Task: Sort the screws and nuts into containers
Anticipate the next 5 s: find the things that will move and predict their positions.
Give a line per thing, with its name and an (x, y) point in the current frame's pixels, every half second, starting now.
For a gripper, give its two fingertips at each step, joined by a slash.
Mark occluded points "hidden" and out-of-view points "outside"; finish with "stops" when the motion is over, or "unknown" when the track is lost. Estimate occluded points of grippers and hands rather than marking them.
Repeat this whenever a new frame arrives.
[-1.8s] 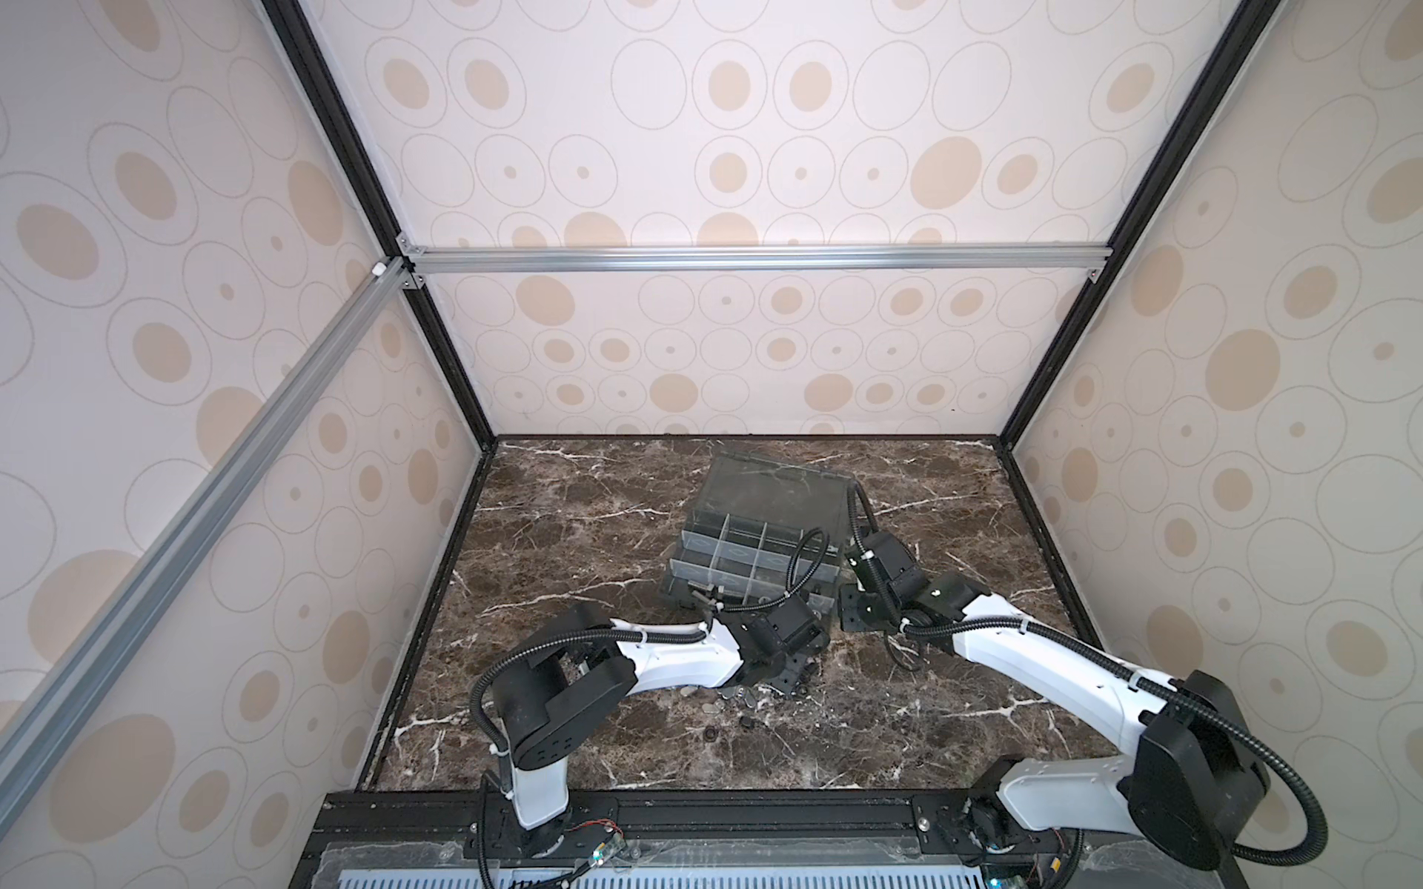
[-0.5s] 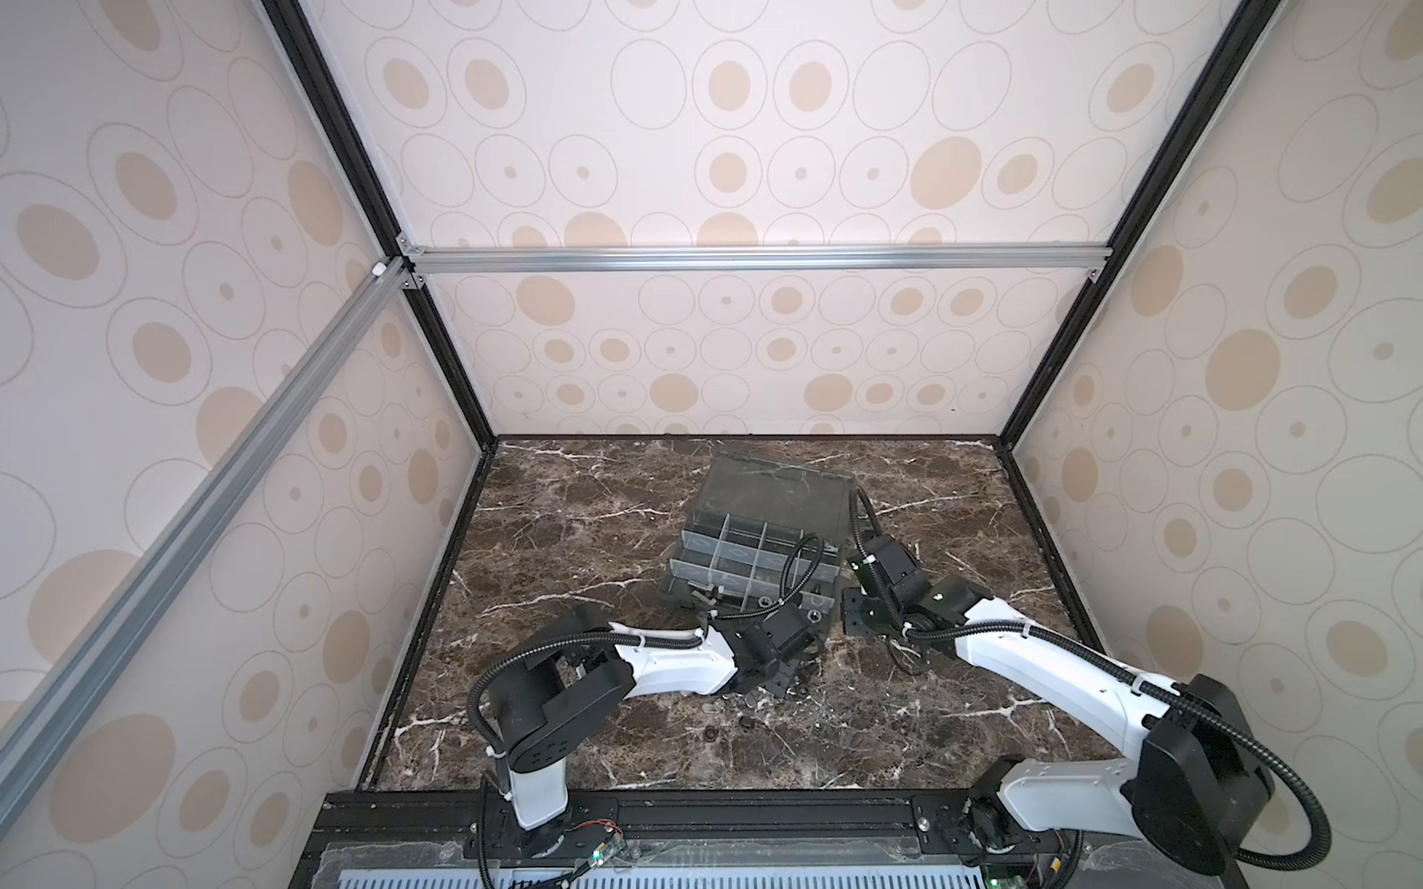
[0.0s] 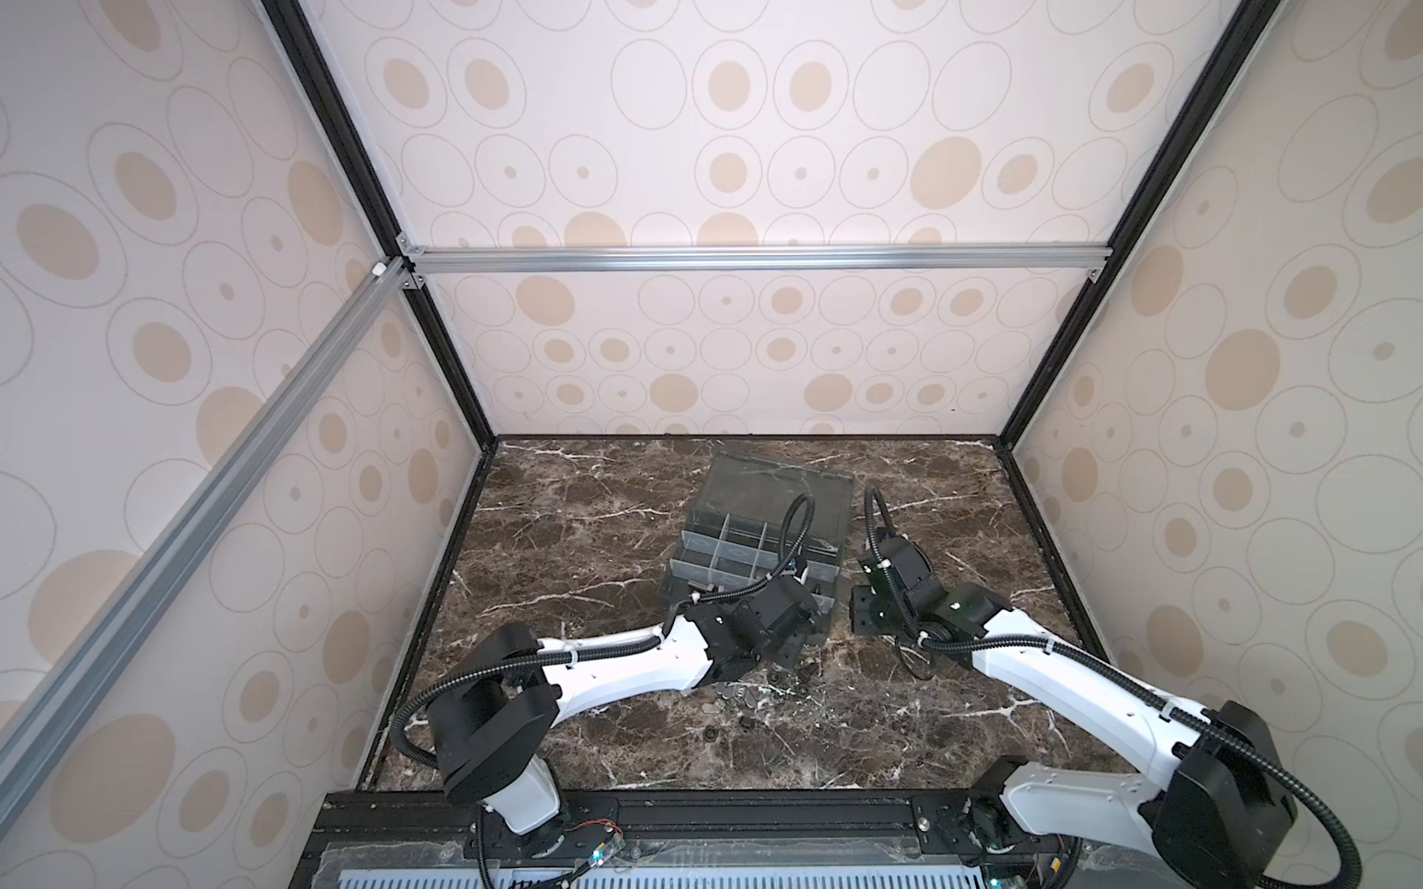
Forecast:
left gripper: (809, 640)/(803, 649) (834, 578)/(827, 587) (834, 562)/(827, 571) (816, 565)/(818, 577) (789, 573)/(798, 586) (760, 585)/(771, 598) (730, 600)/(743, 611) (716, 608)/(729, 619) stops
right gripper: (854, 607)/(858, 629) (872, 613)/(876, 636) (874, 616)/(878, 638) (870, 620)/(875, 642) (862, 630)/(868, 652) (843, 645)/(851, 666) (819, 661)/(830, 682) (804, 666)/(816, 686) (797, 666)/(808, 685) (796, 672)/(806, 688) (797, 678)/(804, 688)

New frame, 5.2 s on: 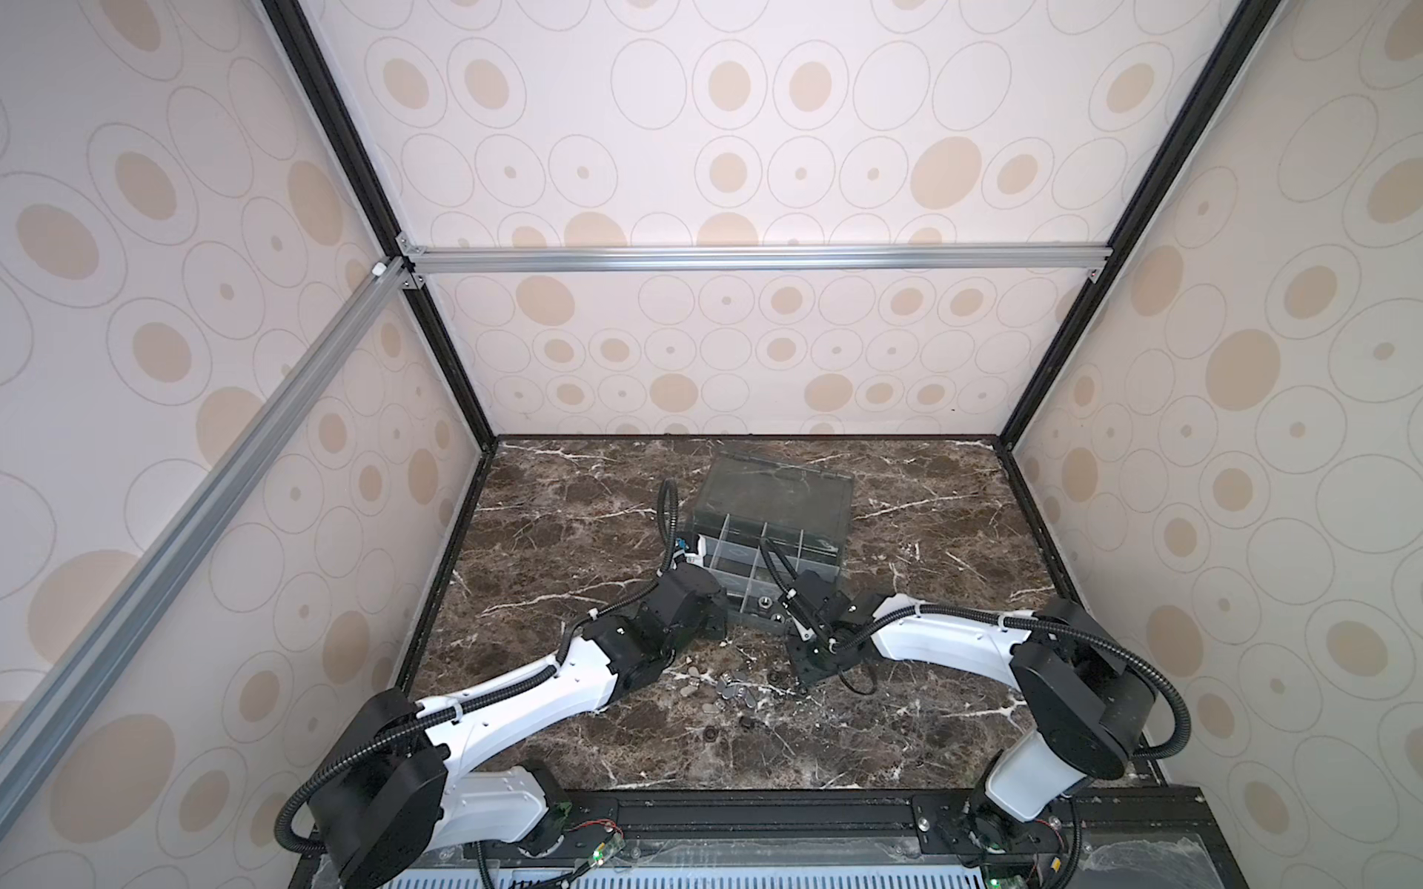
left gripper: (709, 613)/(723, 625) (705, 618)/(718, 629) (698, 622)/(714, 633) (695, 625)/(711, 636) (694, 627)/(709, 638) (694, 627)/(709, 638) (694, 627)/(709, 638) (694, 629)/(709, 640) (692, 638)/(706, 651) (693, 653)/(702, 668) (698, 665)/(700, 682)
right gripper: (798, 680)/(803, 687) (798, 660)/(803, 669) (805, 573)/(809, 582) (805, 569)/(809, 580) (807, 568)/(812, 581) (813, 573)/(817, 590) (836, 591)/(840, 611) (849, 607)/(854, 627) (849, 613)/(854, 633) (848, 621)/(854, 641) (846, 625)/(852, 645)

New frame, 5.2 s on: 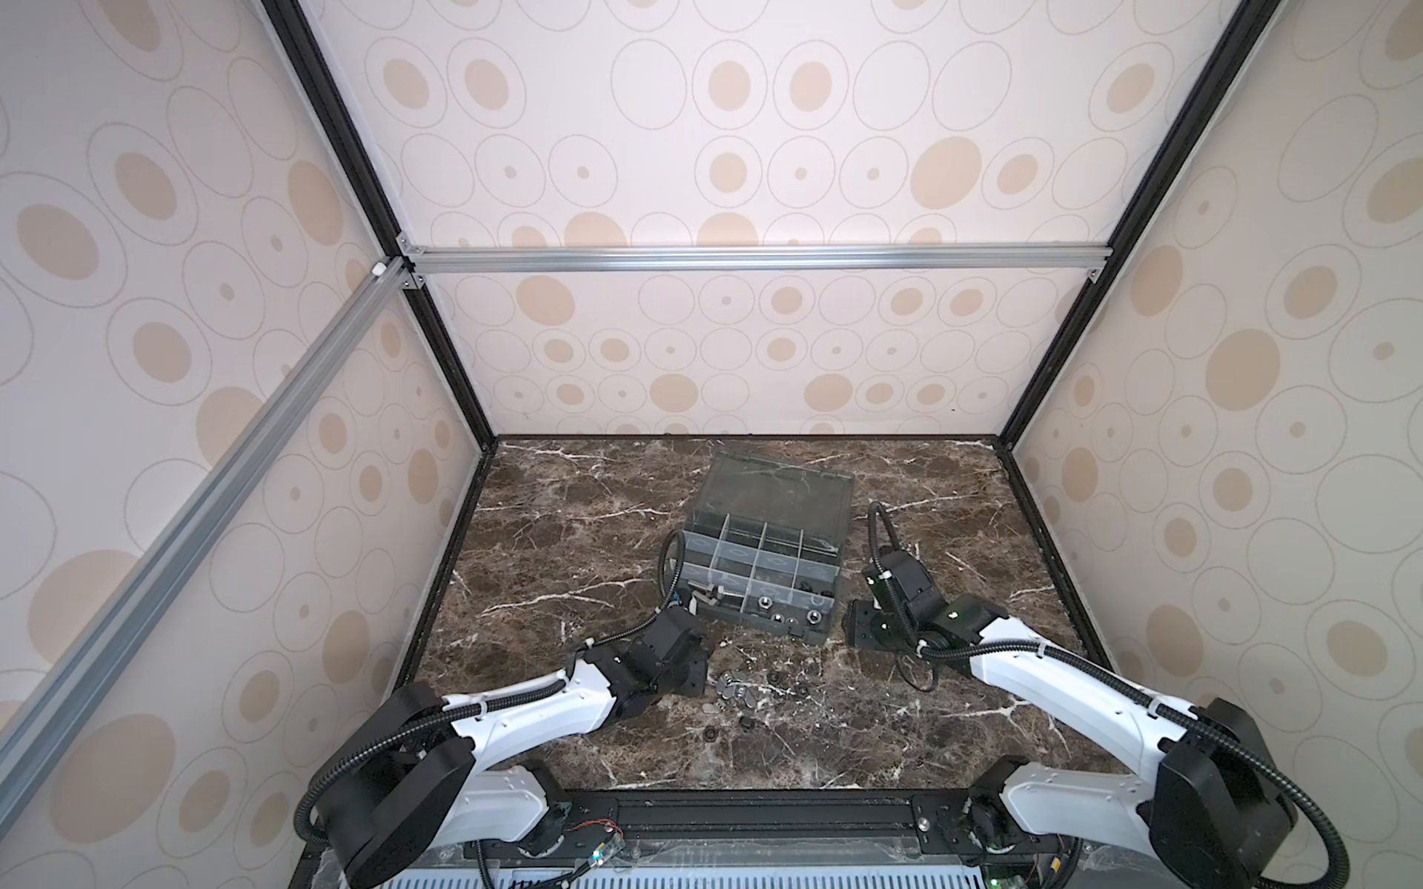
silver wing nut: (725, 680) (725, 680) (725, 680) (725, 680) (725, 680) hidden hidden hidden hidden (774, 580) (774, 580)
left gripper: (700, 669)/(700, 687) (713, 675)/(706, 692) (717, 677)/(709, 693) (718, 679)/(710, 692) (729, 661)/(725, 671) (757, 612)/(758, 621) (774, 580)/(779, 589) (774, 575)/(781, 584) (769, 573)/(779, 582) (747, 583)/(760, 593) (739, 588)/(752, 599)

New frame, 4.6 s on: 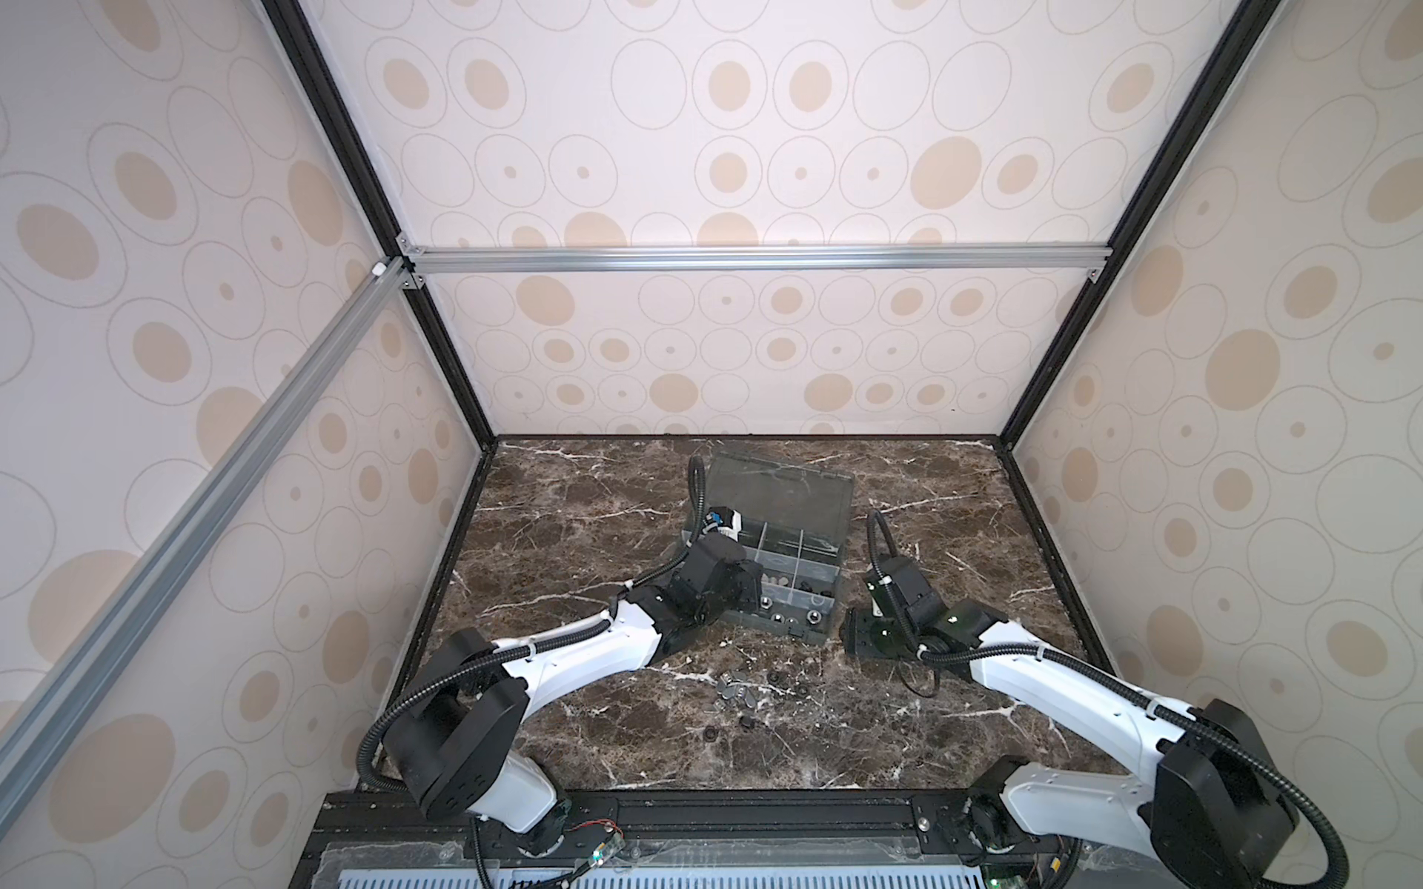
left gripper: (743, 585)/(756, 596) (738, 589)/(751, 600) (733, 591)/(747, 603) (729, 594)/(742, 605) (727, 596)/(740, 607) (725, 598)/(738, 609) (724, 598)/(737, 609) (711, 601)/(725, 613) (681, 616)/(697, 626) (655, 631)/(673, 640) (651, 633)/(669, 642)
right gripper: (843, 631)/(849, 651) (843, 631)/(849, 651) (841, 630)/(848, 650) (840, 629)/(847, 649) (840, 629)/(847, 649) (840, 629)/(847, 649) (834, 631)/(841, 651) (792, 649)/(804, 670) (742, 676)/(759, 695) (728, 688)/(745, 705) (728, 691)/(737, 701)

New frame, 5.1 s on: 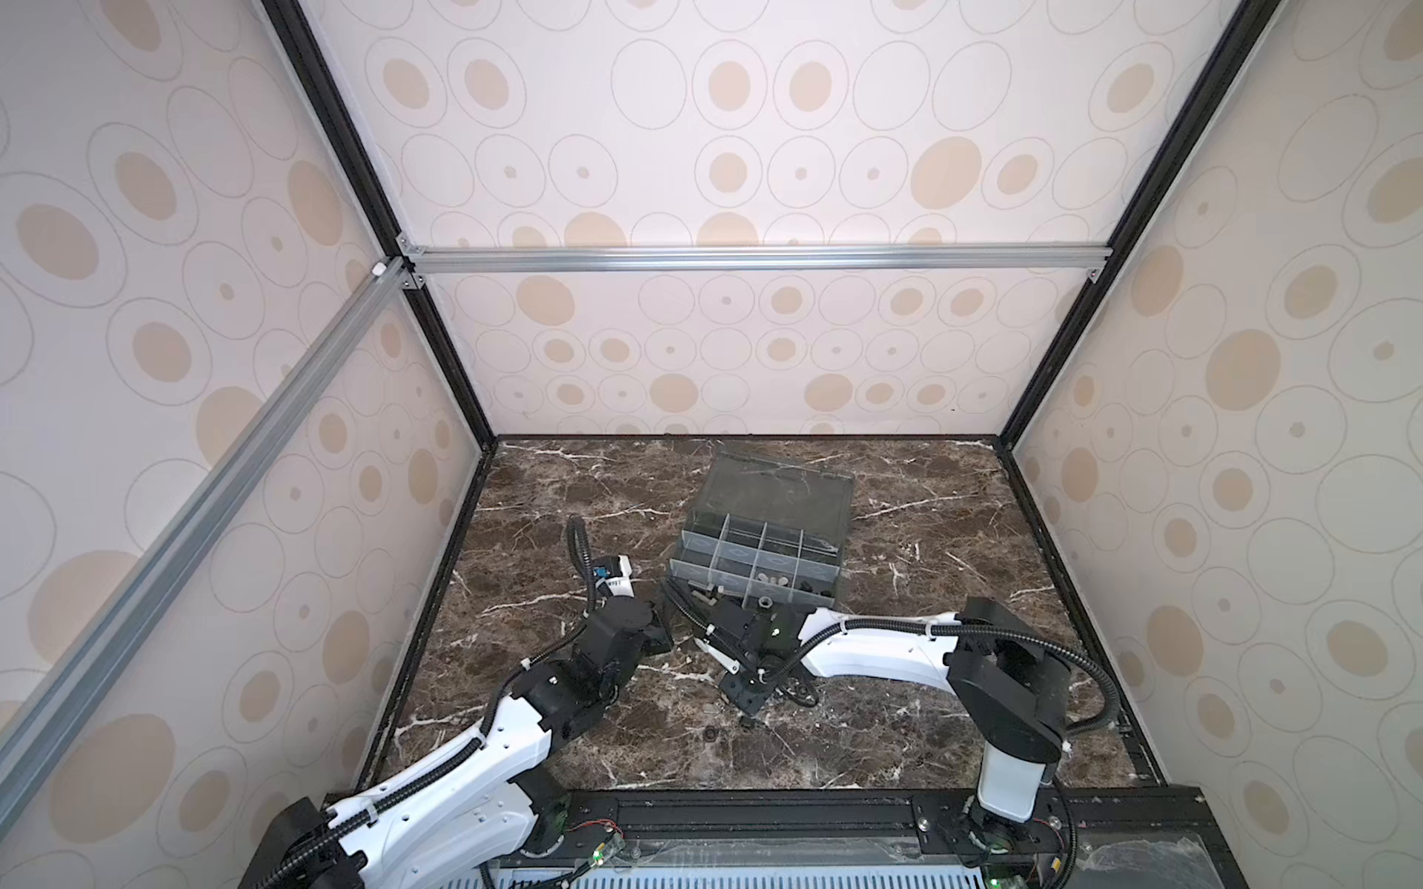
left gripper: (651, 633)/(669, 642) (651, 636)/(669, 644) (653, 637)/(671, 646) (658, 638)/(674, 648) (662, 638)/(677, 649) (665, 638)/(681, 649) (683, 646)/(697, 658) (712, 660)/(715, 676) (736, 671)/(727, 689) (748, 681)/(735, 698) (748, 688)/(740, 698)
right gripper: (729, 691)/(736, 700) (756, 595)/(763, 602) (762, 578)/(768, 585) (761, 571)/(769, 578) (762, 569)/(773, 577) (763, 569)/(776, 578) stops

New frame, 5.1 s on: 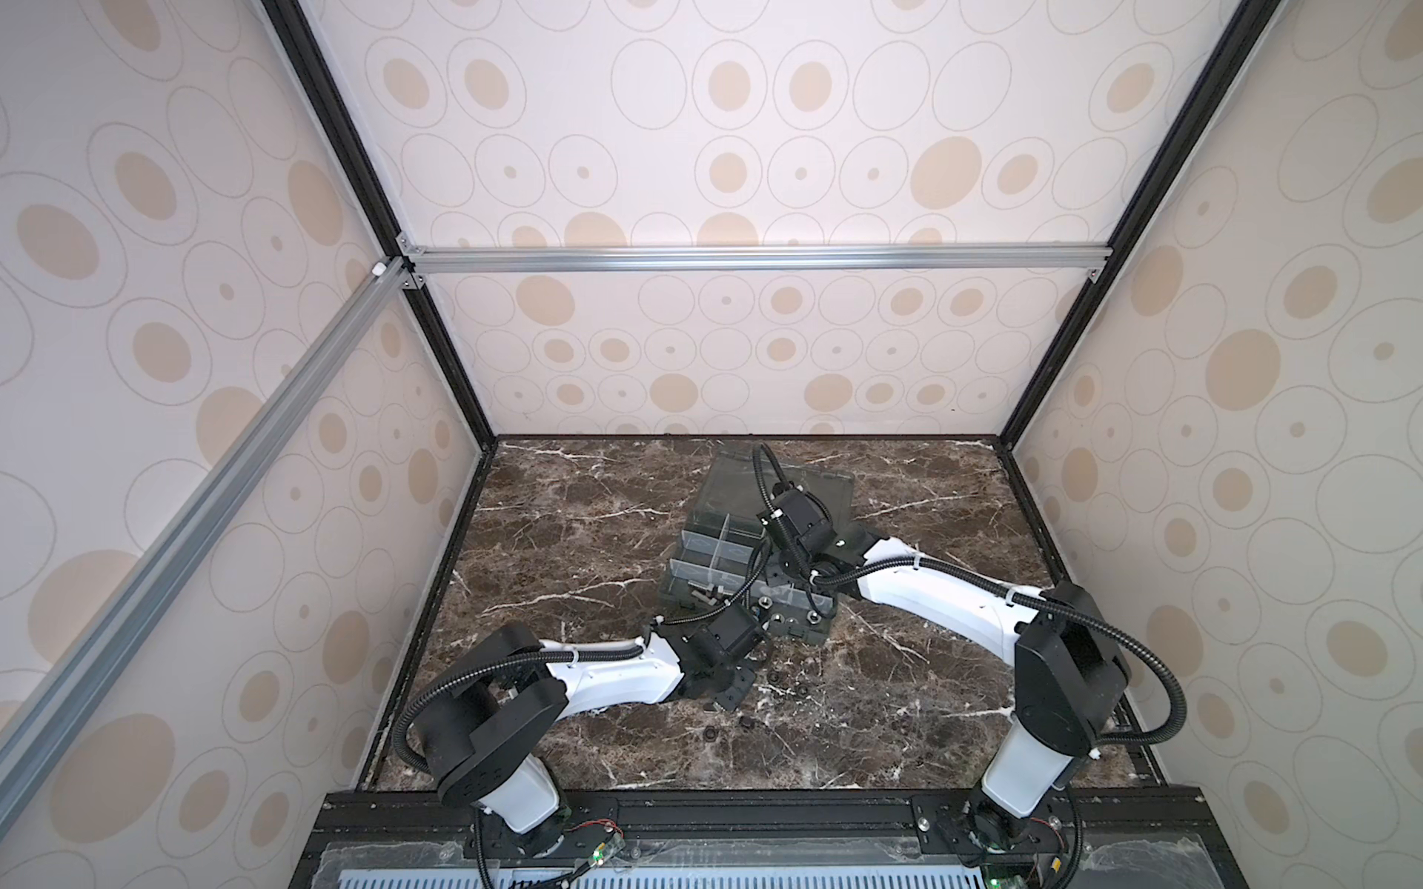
left gripper: (747, 689)/(740, 698) (745, 671)/(738, 680) (754, 599)/(759, 606) (771, 574)/(777, 581) (776, 568)/(784, 576) (772, 567)/(783, 576) (763, 576)/(773, 587) (748, 600)/(750, 615) (733, 624)/(727, 642) (729, 639)/(720, 659) (730, 658)/(721, 680)
right gripper: (769, 573)/(783, 585) (776, 571)/(787, 585) (800, 571)/(807, 588) (818, 574)/(823, 592) stops

